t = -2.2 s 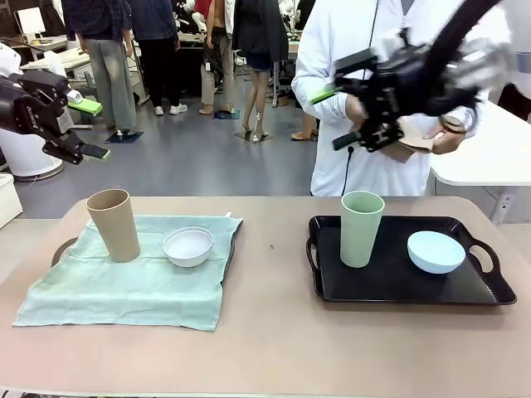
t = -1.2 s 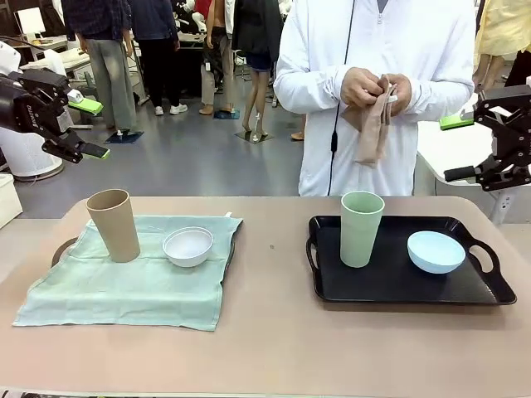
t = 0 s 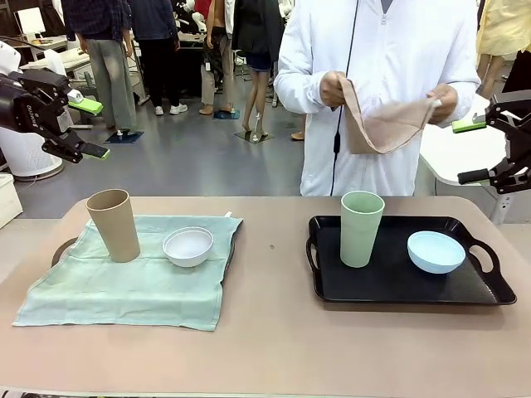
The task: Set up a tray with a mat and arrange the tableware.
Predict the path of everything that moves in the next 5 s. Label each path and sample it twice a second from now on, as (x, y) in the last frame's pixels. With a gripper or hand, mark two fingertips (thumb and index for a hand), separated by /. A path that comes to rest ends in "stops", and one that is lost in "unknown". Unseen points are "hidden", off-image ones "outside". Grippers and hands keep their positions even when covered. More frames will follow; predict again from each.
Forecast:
beige cloth mat: (384, 123) (396, 133) (416, 140) (412, 132) (385, 124) (365, 116) (374, 114) (386, 111) (402, 109) (408, 113) (404, 112)
hand on the left: (342, 76)/(345, 88) (404, 87)/(403, 95) (431, 96)/(428, 104) (409, 94)/(408, 102) (368, 95)/(370, 104) (339, 96)/(342, 104) (356, 90)/(361, 97) (371, 87)/(379, 95) (387, 82)/(392, 94) (407, 60)/(409, 76) (404, 62)/(412, 76)
hand on the right: (427, 95)/(431, 103) (423, 99)/(429, 107) (435, 100)/(440, 107) (431, 91)/(433, 99) (410, 83)/(406, 91) (395, 77)/(388, 86) (409, 76)/(404, 86) (422, 72)/(418, 83) (424, 65)/(421, 74) (413, 67)/(419, 78) (414, 62)/(421, 74)
robot's left gripper: (100, 113)/(107, 154) (100, 113)/(107, 154) (100, 113)/(107, 154) (100, 113)/(107, 154) (100, 113)/(107, 154) (100, 113)/(107, 154) (163, 117)/(157, 137) (224, 163)/(214, 151) (221, 164)/(216, 148) (282, 190)/(289, 164) (289, 193)/(302, 166)
robot's right gripper: (458, 178)/(452, 130) (458, 178)/(452, 130) (458, 178)/(452, 130) (458, 178)/(452, 130) (458, 178)/(452, 130) (458, 178)/(451, 131) (497, 183)/(469, 158) outside/(525, 186) outside/(515, 199) (501, 183)/(481, 202) (502, 190)/(477, 205)

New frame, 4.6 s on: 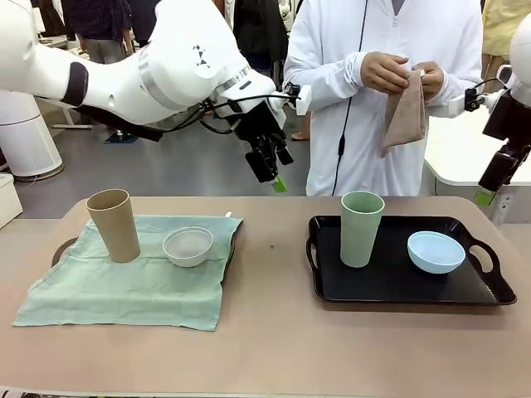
green cup: (361, 229) (361, 229) (361, 229) (361, 229) (361, 229) (361, 229) (362, 229) (368, 230) (373, 231) stops
beige cloth mat: (406, 114) (403, 111) (403, 113) (402, 112) (398, 107) (386, 109) (374, 118) (373, 127) (368, 131) (392, 116) (385, 112)
hand on the left: (408, 60)/(410, 76) (403, 63)/(412, 76) (400, 67)/(410, 78) (381, 63)/(389, 72) (346, 47)/(351, 56) (371, 36)/(375, 45) (414, 35)/(417, 44) (399, 47)/(405, 58) (392, 55)/(397, 67) (385, 59)/(386, 66) (368, 58)/(367, 66)
hand on the right: (413, 66)/(420, 77) (414, 61)/(421, 73) (412, 66)/(419, 77) (431, 78)/(433, 90) (471, 99)/(464, 113) (452, 86)/(442, 98) (412, 47)/(397, 59) (405, 51)/(399, 65) (402, 56)/(402, 72) (417, 61)/(416, 70) (439, 57)/(431, 66)
robot's left gripper: (282, 188)/(289, 163) (296, 199)/(311, 172) (317, 212)/(332, 185) (322, 214)/(333, 188) (330, 230)/(334, 205) (332, 249)/(340, 226) (336, 249)/(343, 226) (354, 249)/(358, 227) (362, 249)/(366, 226) (374, 246)/(376, 231) (376, 243)/(377, 234)
robot's right gripper: (501, 183)/(481, 202) (498, 201)/(470, 213) (483, 227)/(449, 228) (481, 234)/(447, 235) (478, 237)/(444, 237) (477, 243)/(442, 243) (473, 245)/(439, 245) (473, 246)/(439, 246) (470, 248)/(436, 249) (452, 255)/(447, 255) (452, 255)/(449, 255)

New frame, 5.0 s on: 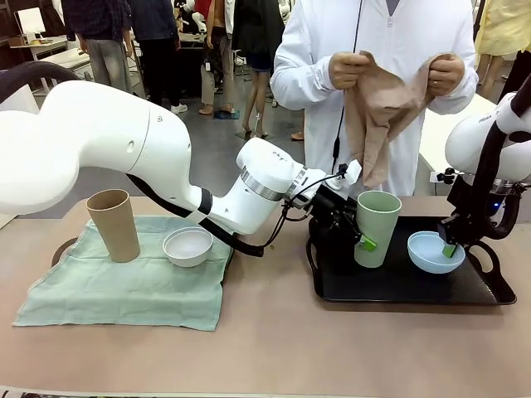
green cup: (376, 228) (381, 215) (386, 201) (390, 176) (392, 166) stops
light blue bowl: (436, 252) (444, 244) (452, 237) (477, 207) (489, 194) stops
beige cloth mat: (385, 112) (385, 110) (385, 108) (397, 110) (401, 130) (406, 197) (413, 258) (416, 274) stops
hand on the left: (368, 58)/(367, 66) (387, 46)/(387, 55) (405, 35)/(408, 44) (373, 61)/(373, 69) (327, 85)/(326, 96) (320, 183)/(322, 193) (331, 266)/(329, 287) (307, 235)/(304, 257) (301, 182)/(297, 193) (293, 183)/(288, 193) (286, 192)/(281, 201)
hand on the right: (439, 57)/(431, 66) (430, 49)/(417, 60) (420, 41)/(404, 55) (445, 38)/(436, 50) (480, 78)/(477, 88) (498, 188)/(499, 204) (513, 269)/(511, 288) (516, 243)/(517, 258) (447, 176)/(448, 187) (425, 154)/(419, 166) (412, 183)/(412, 193)
robot's left gripper: (376, 243)/(377, 234) (376, 242)/(377, 234) (377, 236)/(380, 217) (388, 193)/(392, 168) stops
robot's right gripper: (452, 255)/(449, 255) (452, 253)/(450, 253) (457, 250)/(455, 250) (498, 203)/(496, 203) (503, 198)/(501, 198) stops

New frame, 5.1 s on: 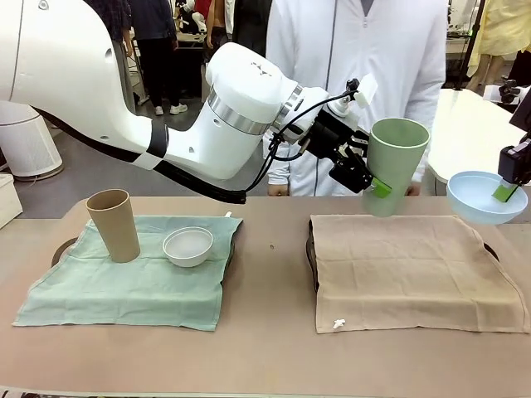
green cup: (393, 166) (384, 193) (381, 216) (379, 224) (379, 227) (378, 229) stops
light blue bowl: (487, 197) (470, 222) (460, 235) (451, 246) (448, 249) (445, 251) stops
hand on the left: (285, 194)/(280, 202) outside outside outside outside outside outside outside (307, 197)/(302, 204) (300, 197)/(295, 204) (304, 186)/(301, 197)
hand on the right: (409, 191)/(411, 200) (401, 187)/(402, 198) (409, 193)/(410, 201) (414, 197)/(417, 205) outside outside outside outside (422, 199)/(426, 206) outside (399, 185)/(400, 195)
robot's left gripper: (387, 192)/(391, 167) (380, 215)/(384, 190) (377, 239)/(382, 216) (376, 247)/(379, 223) (379, 250)/(382, 225) (377, 252)/(381, 225) (376, 248)/(376, 225) (353, 252)/(351, 234) (305, 229)/(290, 214) (283, 218)/(259, 204) (287, 222)/(266, 207)
robot's right gripper: (502, 199)/(500, 199) (483, 222)/(481, 223) (474, 234)/(473, 234) (465, 245)/(464, 245) (455, 253)/(454, 253) (464, 248)/(447, 253) (468, 245)/(448, 250) (495, 231)/(472, 236) outside/(515, 221) outside/(521, 213) outside/(523, 214)

